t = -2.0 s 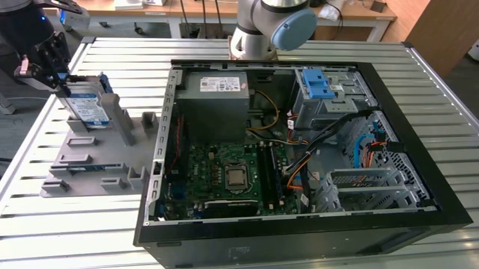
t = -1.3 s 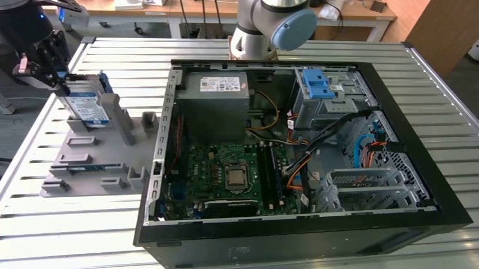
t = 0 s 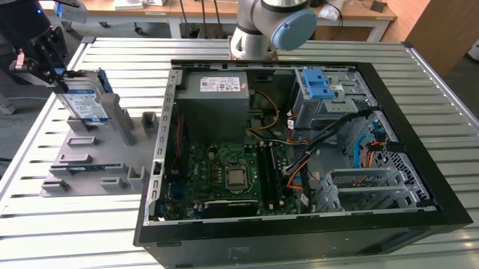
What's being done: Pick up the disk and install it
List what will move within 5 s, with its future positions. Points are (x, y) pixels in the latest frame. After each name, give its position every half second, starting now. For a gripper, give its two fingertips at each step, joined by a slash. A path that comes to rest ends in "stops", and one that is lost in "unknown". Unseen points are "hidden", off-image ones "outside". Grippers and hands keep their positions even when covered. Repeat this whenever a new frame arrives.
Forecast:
hard disk in blue caddy: (87, 99) (86, 98) (86, 97) (85, 96) (85, 95) (84, 94) (83, 92) (82, 91) (82, 90) stops
gripper: (68, 85)/(63, 94) (68, 85)/(63, 94) (67, 83)/(62, 92) (66, 82)/(61, 91) (65, 81)/(60, 90) (64, 79)/(59, 88) (63, 78)/(58, 87) (62, 76)/(57, 85) (61, 74)/(56, 83) stops

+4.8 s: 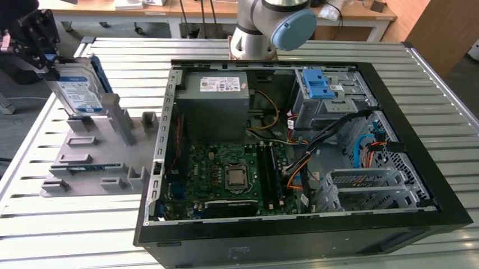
hard disk in blue caddy: (81, 87) (80, 87) (80, 86) (79, 85) (78, 84) (78, 82) (77, 81) (77, 80) stops
gripper: (60, 72)/(54, 81) (59, 72)/(54, 81) (59, 71)/(53, 80) (58, 70)/(52, 79) (57, 69)/(51, 78) (56, 67)/(50, 76) (55, 65)/(49, 74) (54, 64)/(48, 73) (53, 63)/(47, 72) stops

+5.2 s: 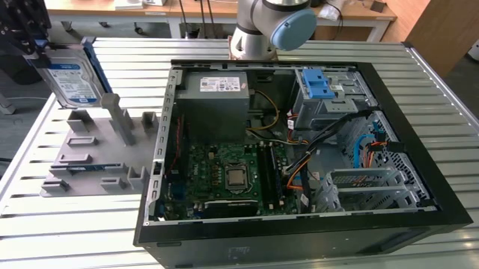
hard disk in blue caddy: (75, 76) (75, 75) (74, 74) (74, 73) (73, 72) (72, 71) (72, 70) (71, 69) stops
gripper: (51, 60)/(45, 69) (51, 58)/(45, 67) (50, 57)/(44, 66) (49, 57)/(43, 66) (49, 55)/(42, 64) (48, 54)/(42, 63) (47, 53)/(41, 62) (47, 53)/(40, 62) stops

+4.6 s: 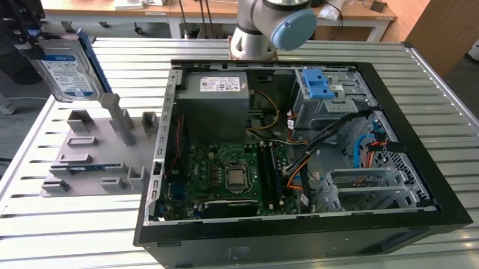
hard disk in blue caddy: (70, 67) (70, 66) (69, 65) (69, 64) (68, 63) (67, 61) (67, 60) (66, 58) (65, 57) stops
gripper: (45, 51)/(39, 60) (45, 50)/(38, 59) (44, 48)/(37, 57) (43, 47)/(36, 56) (42, 45)/(35, 54) (41, 44)/(34, 52) (39, 42)/(33, 51) (38, 40)/(31, 49) (37, 38)/(30, 47) stops

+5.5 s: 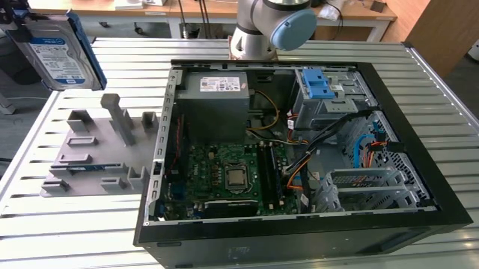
hard disk in blue caddy: (63, 52) (62, 51) (62, 50) (61, 48) (60, 47) (59, 45) (57, 42) (56, 40) (54, 37) (53, 34) (51, 31)
gripper: (34, 34)/(27, 43) (33, 33)/(26, 42) (32, 32)/(25, 41) (31, 30)/(24, 39) (30, 29)/(23, 37) (29, 26)/(21, 35) (27, 24)/(19, 32) (25, 20)/(17, 29) (23, 18)/(14, 26) (21, 15)/(12, 24) (19, 12)/(10, 21)

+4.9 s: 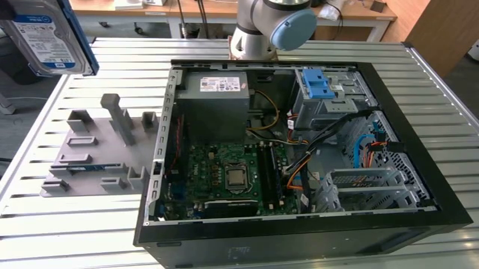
hard disk in blue caddy: (52, 32) (50, 29) (49, 27) (48, 24) (46, 21) (44, 18) (43, 15) (41, 12) (39, 10) stops
gripper: (19, 13)/(11, 21) (17, 10)/(8, 18) (15, 6)/(6, 15) (13, 3)/(4, 12) (11, 0)/(1, 9) outside outside outside outside outside outside

